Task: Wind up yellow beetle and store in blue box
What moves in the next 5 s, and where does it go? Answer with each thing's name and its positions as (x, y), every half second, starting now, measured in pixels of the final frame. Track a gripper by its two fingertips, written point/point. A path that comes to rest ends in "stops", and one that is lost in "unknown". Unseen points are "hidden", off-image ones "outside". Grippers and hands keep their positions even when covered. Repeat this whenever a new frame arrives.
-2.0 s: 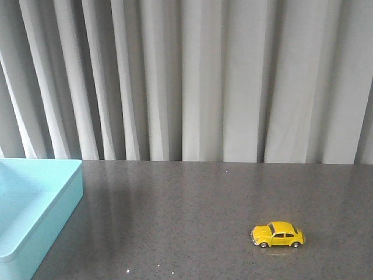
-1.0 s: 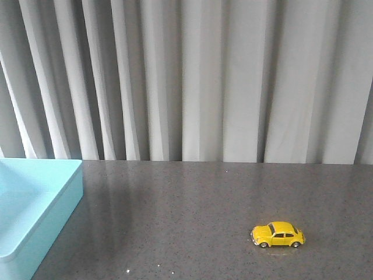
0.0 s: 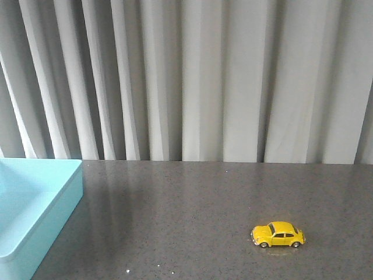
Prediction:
yellow toy beetle car: (278, 235) (278, 235) (278, 235) (278, 235) (278, 235) (278, 235) (278, 235) (275, 235) (278, 235) (307, 235) (343, 235)
robot's right gripper: outside outside outside outside (332, 246)/(368, 245) (287, 212)/(316, 215) (276, 222)/(301, 225) (271, 231)/(295, 234) (273, 232)/(298, 235) (307, 232)/(333, 237) (352, 234)/outside

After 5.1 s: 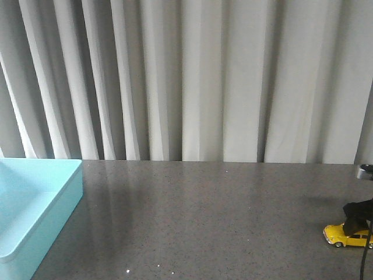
yellow toy beetle car: (351, 235) (306, 234) (206, 235) (98, 237) (97, 237) (97, 237) (97, 237) (97, 236) (98, 236) (98, 232) (94, 212)
robot's left gripper: outside outside outside outside outside (24, 205)/(41, 229) (84, 214)/(90, 238) (98, 220)/(102, 241) (100, 225)/(103, 242) (100, 224)/(103, 240) (95, 201)/(100, 212)
robot's right gripper: (354, 234)/outside (357, 208)/outside (367, 166)/outside (328, 277)/(363, 270) outside stops

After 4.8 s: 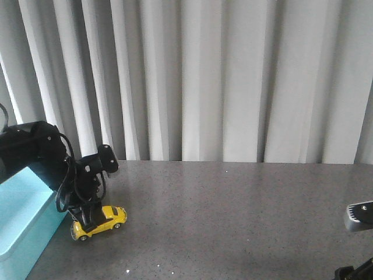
yellow toy beetle car: (99, 222) (87, 198) (12, 180) (7, 202) (10, 223) stops
robot's left gripper: (98, 211)/(102, 222) (83, 184)/(90, 193) outside/(12, 172) outside/(1, 192) outside/(12, 215) outside/(14, 216) outside/(10, 204) outside outside outside outside

